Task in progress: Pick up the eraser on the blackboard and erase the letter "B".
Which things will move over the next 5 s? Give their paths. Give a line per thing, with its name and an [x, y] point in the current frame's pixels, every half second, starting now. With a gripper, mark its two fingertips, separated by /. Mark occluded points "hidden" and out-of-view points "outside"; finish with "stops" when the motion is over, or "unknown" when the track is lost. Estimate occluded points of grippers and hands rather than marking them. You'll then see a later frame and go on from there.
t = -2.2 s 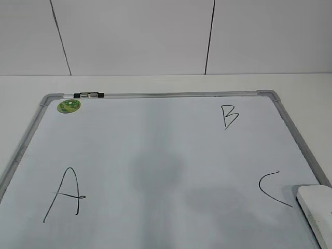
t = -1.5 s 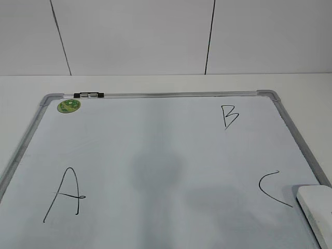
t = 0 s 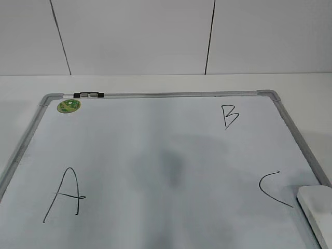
robot's left gripper: outside outside/[9, 111] [25, 123]/[36, 123] [31, 137]/[42, 138] [34, 144]/[44, 145] [39, 145]/[42, 145] stops
robot's right gripper: outside outside outside outside outside outside outside outside [330, 226]/outside [317, 217]/outside [318, 222]/outside

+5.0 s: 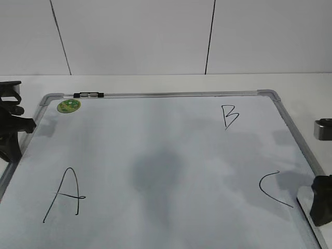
white board eraser: [330, 220] [330, 220] [330, 219] [327, 208] [316, 181] [285, 129] [260, 116] [245, 116] [210, 119] [215, 118] [245, 116]
robot's right gripper: [318, 221]/outside [311, 226]/outside [314, 226]/outside [314, 220]/outside [303, 178]/outside [266, 120]/[293, 121] [240, 112]/[262, 113] [235, 115]/[257, 115] [180, 119]/[200, 116] [188, 118]/[209, 117] [240, 114]/[263, 114]

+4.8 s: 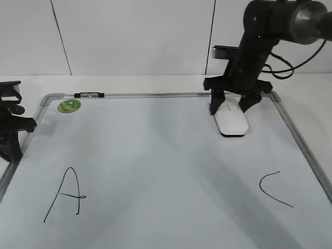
white board eraser: [229, 117] [259, 115] [223, 124] [223, 124] [256, 113] [282, 120] [301, 148] [300, 141] [297, 146] [297, 148] [296, 149]
robot's right gripper: [215, 118]/[236, 118] [247, 112]/[269, 113] [196, 124]/[218, 121] [210, 120]/[231, 119] [236, 113]/[258, 113] [261, 106]/[288, 105] [279, 144]/[307, 142] [285, 131]/[311, 132] [278, 142]/[303, 143] [278, 142]/[303, 143] [278, 145]/[304, 145]

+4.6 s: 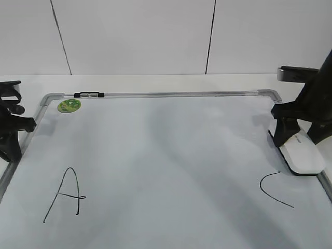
robot's left gripper: [42, 148]/[44, 147] [42, 148]/[44, 148] [42, 148]/[44, 148] [39, 148]/[47, 147] [33, 140]/[51, 140] [27, 112]/[42, 112] outside outside outside stops
robot's right gripper: [278, 142]/[304, 143] [276, 145]/[305, 146] [278, 135]/[310, 136] [281, 109]/[312, 112] [294, 81]/[327, 84] [320, 40]/outside outside outside stops

